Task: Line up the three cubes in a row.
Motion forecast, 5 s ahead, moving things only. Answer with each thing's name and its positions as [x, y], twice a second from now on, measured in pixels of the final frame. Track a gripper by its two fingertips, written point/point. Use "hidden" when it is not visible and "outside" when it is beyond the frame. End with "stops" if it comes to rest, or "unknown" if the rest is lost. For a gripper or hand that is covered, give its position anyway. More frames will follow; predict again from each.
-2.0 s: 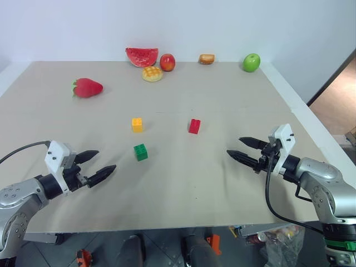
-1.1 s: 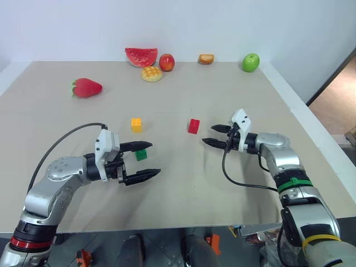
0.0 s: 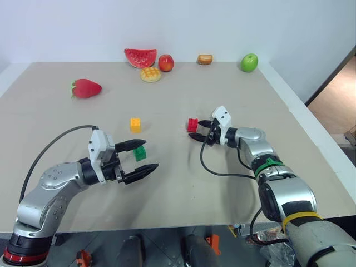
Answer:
red toy brick: [192, 125] [191, 126] [189, 128] [184, 141] [182, 157] [186, 161] [200, 158] [196, 162] [196, 164] stops
left gripper: [146, 141]/[159, 165] [144, 144]/[156, 166] [142, 142]/[156, 164] [134, 149]/[146, 171] [124, 160]/[133, 181] [116, 166]/[124, 187] [115, 165]/[123, 185] [114, 165]/[123, 184] [112, 164]/[121, 184] [113, 161]/[122, 181] [121, 153]/[131, 171]
right gripper: [197, 122]/[188, 134] [195, 120]/[184, 132] [190, 121]/[181, 132] [187, 135]/[183, 144] [186, 150]/[183, 160] [190, 154]/[187, 165] [203, 152]/[201, 163] [200, 156]/[198, 168] [200, 159]/[198, 174] [199, 156]/[199, 178] [204, 149]/[204, 172]

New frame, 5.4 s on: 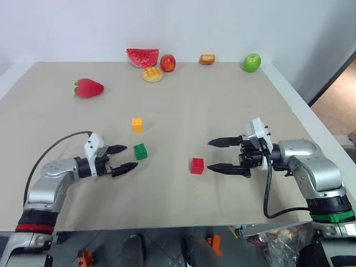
green toy brick: [140, 152] [140, 152] [155, 156] [173, 162] [168, 164] stops
left gripper: [127, 147]/[138, 164] [137, 147]/[144, 157] [155, 151]/[159, 161] [173, 157]/[177, 168] [168, 157]/[170, 170] [163, 155]/[166, 172] [159, 152]/[161, 175] [128, 144]/[139, 158] [123, 133]/[140, 142] [125, 126]/[144, 133] [128, 121]/[149, 128]
right gripper: [207, 144]/[207, 167] [208, 143]/[206, 166] [211, 146]/[208, 169] [218, 150]/[214, 173] [219, 147]/[213, 171] [216, 145]/[211, 168] [214, 142]/[210, 166] [206, 132]/[199, 154] [202, 119]/[191, 140] [202, 112]/[189, 132] [201, 112]/[187, 132]

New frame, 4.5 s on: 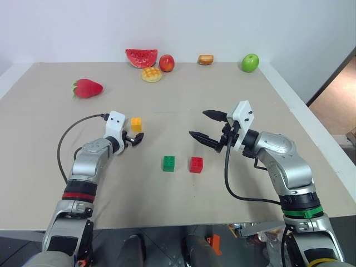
yellow toy brick: [136, 125] [136, 125] [136, 123] [134, 148] [138, 160] [143, 159] [143, 161] stops
left gripper: [125, 126]/[144, 133] [128, 121]/[149, 128] [131, 122]/[142, 125] [133, 147]/[141, 154] [138, 157]/[144, 167] [145, 155]/[149, 167] [146, 156]/[149, 169] [148, 157]/[148, 171] [123, 156]/[124, 175] [98, 156]/[105, 173] [102, 152]/[119, 161]
right gripper: [202, 112]/[189, 132] [201, 112]/[187, 132] [201, 114]/[188, 133] [204, 135]/[198, 158] [206, 143]/[202, 168] [206, 143]/[202, 167] [206, 142]/[202, 167] [207, 142]/[202, 166] [207, 140]/[203, 165] [217, 136]/[208, 157] [238, 142]/[223, 155]

